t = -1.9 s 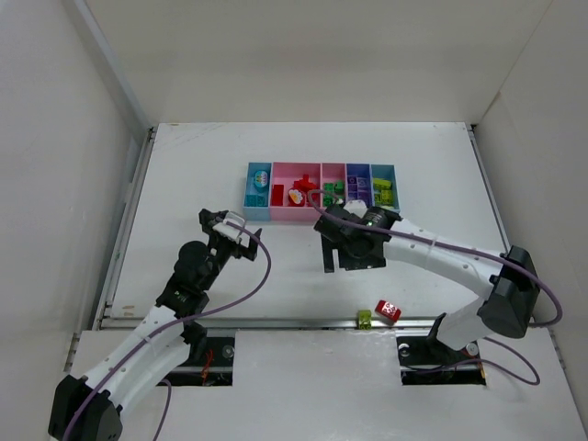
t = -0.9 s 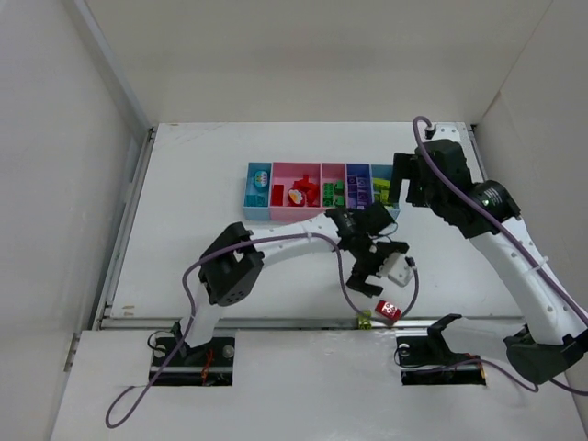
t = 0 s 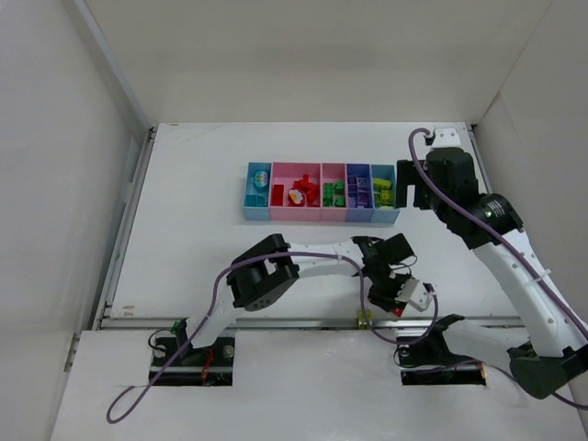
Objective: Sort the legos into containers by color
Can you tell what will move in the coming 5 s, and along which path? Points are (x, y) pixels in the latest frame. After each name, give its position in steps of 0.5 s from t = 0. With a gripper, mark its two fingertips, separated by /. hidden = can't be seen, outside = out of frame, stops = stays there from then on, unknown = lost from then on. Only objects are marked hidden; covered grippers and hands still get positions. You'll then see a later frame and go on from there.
red printed lego brick: (392, 308) (365, 231) hidden (302, 190) (302, 190) (302, 190) (302, 190) (302, 190) hidden hidden hidden
lime green lego brick: (365, 319) (365, 319) (365, 319) (365, 319) (365, 319) (365, 319) (366, 310) (364, 258) (379, 223) hidden (373, 183)
robot's left gripper: (395, 304)/(390, 312) (363, 229)/(363, 239) (285, 179)/(290, 187) (283, 172)/(298, 197) (283, 178)/(301, 202) (281, 180)/(300, 205) (282, 181)/(301, 205) (281, 176)/(297, 206) (302, 174)/(311, 214) (302, 185)/(312, 224) (283, 194)/(301, 227)
robot's right gripper: (402, 188)/(440, 186) (401, 173)/(439, 175) (374, 191)/(408, 193) (352, 275)/(384, 274) (346, 311)/(375, 311) (351, 314)/(373, 314) (361, 316)/(372, 317) (375, 247)/(382, 242) (375, 227)/(384, 222) (386, 184)/(398, 187) (378, 173)/(389, 176)

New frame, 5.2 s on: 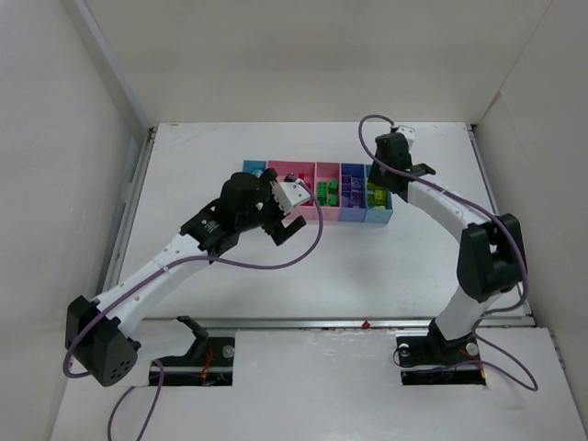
tiny red lego piece: (366, 324) (366, 324) (366, 324) (366, 324) (364, 325) (363, 325) (365, 326) hidden hidden (306, 181) (306, 181)
robot's left gripper: (280, 193)/(299, 225) (276, 189)/(297, 221) (273, 210)/(295, 238) (271, 211)/(295, 238) (270, 209)/(294, 236) (268, 209)/(293, 234) (267, 207)/(292, 233) (263, 206)/(290, 230) (212, 205)/(247, 208) (182, 211)/(218, 206) (199, 203)/(232, 207)
robot's right gripper: (376, 175)/(386, 177) (371, 178)/(397, 182) (351, 294)/(382, 296) (352, 322)/(380, 326) (355, 325)/(376, 328) (353, 328)/(363, 328) (361, 326)/(365, 326) (347, 309)/(351, 309) (318, 209)/(321, 209) (289, 180)/(311, 177) (299, 157)/(325, 153)

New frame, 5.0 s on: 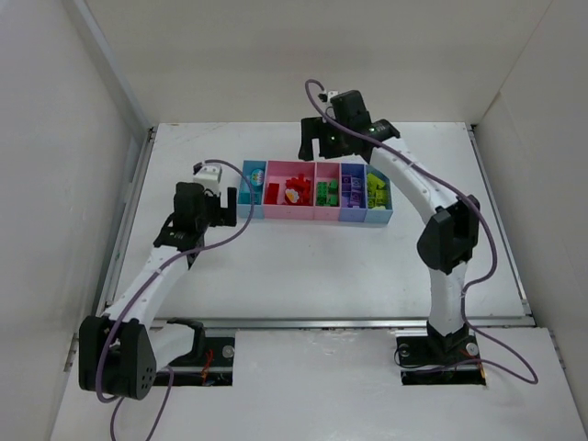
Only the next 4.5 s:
robot's left gripper: (199, 203)/(232, 207) (209, 195)/(240, 208) (160, 208)/(197, 216) (177, 245)/(195, 264) (178, 242)/(195, 251) (164, 274)/(181, 290) (166, 268)/(183, 288) (161, 248)/(189, 260) (163, 224)/(194, 232) (167, 216)/(198, 222)
robot's right gripper: (299, 156)/(325, 153) (330, 162)/(354, 162) (293, 199)/(318, 191) (284, 212)/(311, 206) (255, 226)/(283, 230) (234, 239)/(261, 242) (258, 223)/(286, 220) (326, 185)/(358, 188) (352, 178)/(384, 185) (369, 166)/(402, 176)

